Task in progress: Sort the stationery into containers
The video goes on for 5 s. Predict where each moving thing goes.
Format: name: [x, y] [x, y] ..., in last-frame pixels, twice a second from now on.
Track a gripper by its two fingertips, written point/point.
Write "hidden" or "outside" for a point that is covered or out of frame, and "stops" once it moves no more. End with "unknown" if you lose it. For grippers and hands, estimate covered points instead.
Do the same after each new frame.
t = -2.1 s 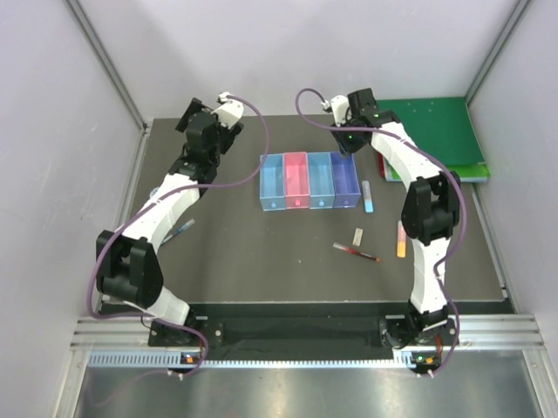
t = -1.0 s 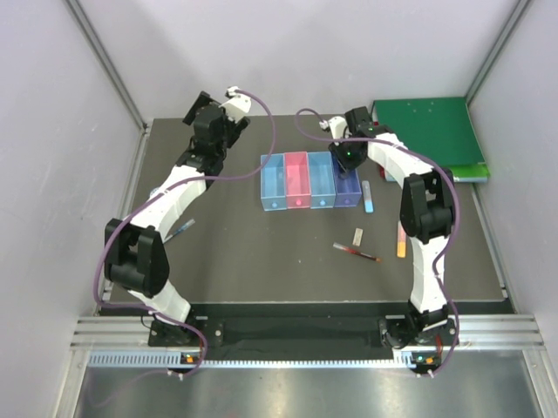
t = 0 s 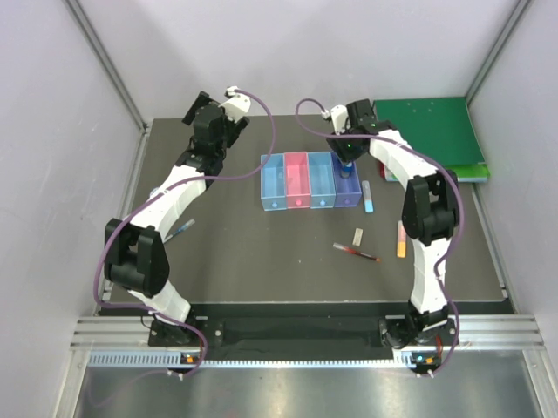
light blue highlighter: [367, 196] [367, 196] [367, 196] [367, 196] [370, 196] [378, 194] [379, 161] [354, 154] [329, 166] [324, 172] [323, 179]
robot's right gripper: [341, 161]/[351, 153] [369, 163]/[384, 158] [364, 191]/[376, 187] [365, 197]/[375, 195] [367, 193]/[370, 192] [375, 192]/[379, 191] [381, 151]/[385, 151] [345, 148]/[349, 148] [326, 162]/[330, 162] [319, 170]/[323, 170] [317, 172]/[326, 170]

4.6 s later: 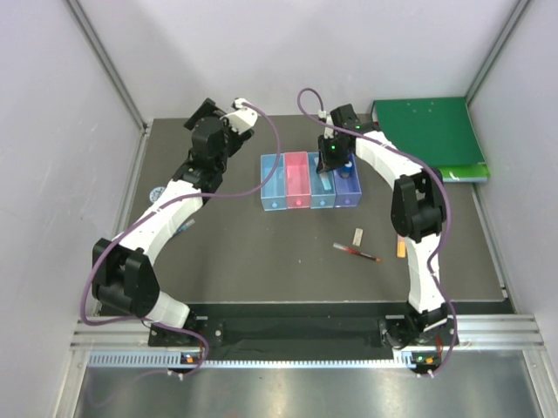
orange highlighter: [401, 239] [401, 239] [401, 239] [401, 239] [401, 239] [401, 239] [402, 239] [397, 224] [380, 179] [353, 153] [327, 157]
robot's left gripper: [200, 112]/[227, 130] [201, 113]/[227, 132] [201, 115]/[227, 134] [205, 115]/[232, 134] [213, 118]/[238, 139] [219, 113]/[244, 134] [223, 109]/[248, 130] [226, 110]/[250, 131] [226, 117]/[249, 138] [216, 114]/[241, 134] [204, 115]/[231, 134]
robot's right gripper: [319, 172]/[323, 171] [317, 172]/[327, 170] [336, 159]/[347, 156] [376, 207]/[389, 205] [393, 231]/[406, 232] [395, 234]/[408, 236] [402, 235]/[407, 236] [399, 228]/[402, 228] [386, 171]/[389, 171] [350, 147]/[353, 146] [324, 152]/[327, 152]

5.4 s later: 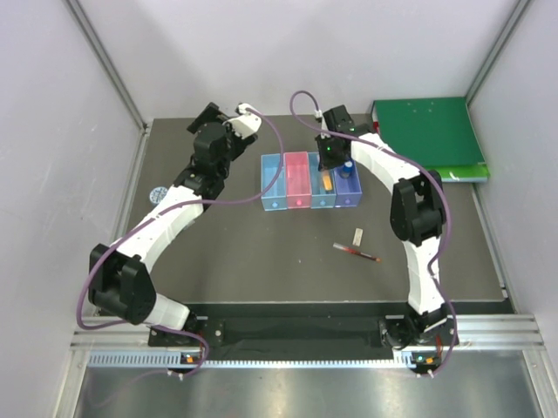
orange highlighter: [325, 172] [320, 175] [314, 179] stops
round blue jar with patterned lid: [162, 200] [162, 200] [162, 200] hidden [162, 200] [162, 200] [162, 200] [162, 200] [162, 199] [168, 185] [207, 168]
robot's left gripper: [203, 115]/[230, 133] [203, 116]/[229, 135] [200, 121]/[227, 139] [160, 144]/[188, 157] [138, 176]/[167, 182] [151, 191]/[177, 195] [149, 196]/[174, 199] [148, 196]/[172, 199] [152, 198]/[170, 200] [155, 177]/[173, 183] [198, 146]/[213, 158]
robot's right gripper: [323, 169]/[325, 168] [317, 171]/[322, 170] [315, 170]/[325, 168] [331, 122]/[356, 113] [352, 117]/[381, 102] [353, 117]/[383, 102] [353, 118]/[383, 104] [353, 118]/[383, 104] [353, 117]/[384, 104] [354, 117]/[384, 104] [367, 115]/[398, 102]

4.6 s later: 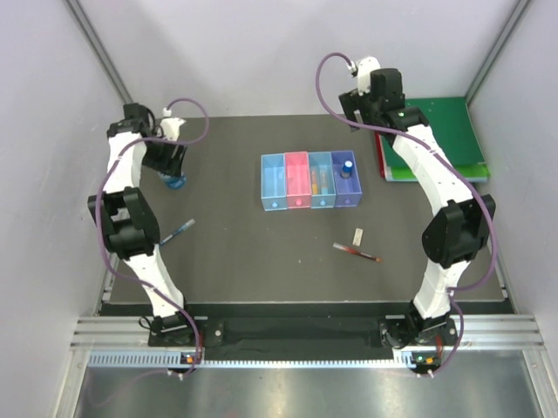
round blue jar with patterned lid: [173, 176] [220, 165] [257, 160] [268, 163] [273, 166] stops
robot's left gripper: [164, 170]/[181, 177] [213, 140]/[226, 153] [252, 151]/[261, 166] [267, 152]/[275, 168] [269, 155]/[276, 170] [270, 158]/[277, 173] [270, 155]/[278, 173] [270, 152]/[279, 171] [253, 130]/[268, 155] [235, 130]/[253, 155] [233, 132]/[252, 156]
robot's right gripper: [355, 117]/[386, 103] [369, 115]/[400, 102] [373, 120]/[404, 106] [376, 120]/[407, 107] [377, 120]/[408, 107] [377, 119]/[408, 107] [377, 118]/[408, 106] [373, 132]/[402, 118] [369, 184]/[385, 159] [371, 239]/[364, 210] [370, 234]/[353, 211]

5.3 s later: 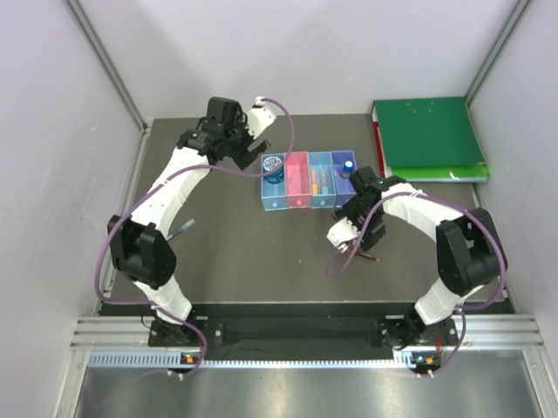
robot's left gripper: [231, 133]/[251, 156] [230, 130]/[250, 154] [223, 129]/[243, 152] [208, 128]/[232, 148] [169, 133]/[198, 145] [171, 130]/[200, 142] [170, 130]/[199, 142] [170, 131]/[199, 143] [174, 138]/[201, 152] [179, 175]/[201, 194] [177, 206]/[199, 221]
robot's right gripper: [371, 235]/[352, 216] [364, 242]/[348, 229] [357, 236]/[353, 232] [345, 215]/[343, 211] [326, 186]/[325, 181] [294, 181]/[292, 177] [276, 183]/[274, 179] [274, 190]/[270, 183] [276, 187]/[272, 173] [323, 166]/[328, 135] [334, 189]/[341, 159]

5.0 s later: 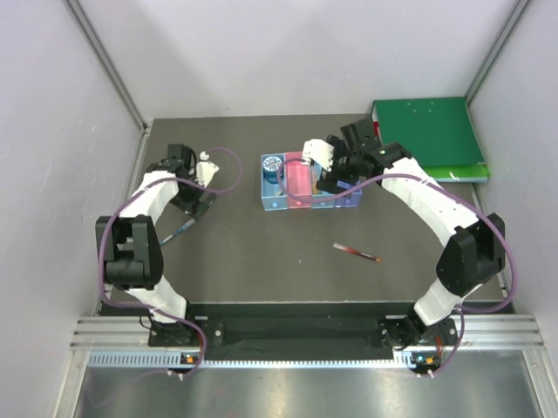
blue pen: [175, 233] [175, 233] [175, 233] [177, 231] [179, 224] [190, 179] [223, 149] [264, 144] [290, 157] [294, 168] [296, 177]
robot's left gripper: [177, 204]/[199, 219] [176, 229]/[197, 244] [178, 221]/[196, 236] [187, 223]/[189, 225] [189, 211]/[189, 211] [197, 165]/[197, 165] [225, 132]/[225, 132] [265, 128]/[265, 128] [291, 140]/[291, 140] [295, 153]/[295, 153] [290, 155]/[298, 155]
robot's right gripper: [334, 189]/[341, 159] [334, 189]/[341, 159] [332, 184]/[340, 154] [334, 179]/[342, 150] [342, 169]/[353, 140] [350, 166]/[364, 139] [351, 167]/[365, 140] [370, 170]/[389, 145] stops

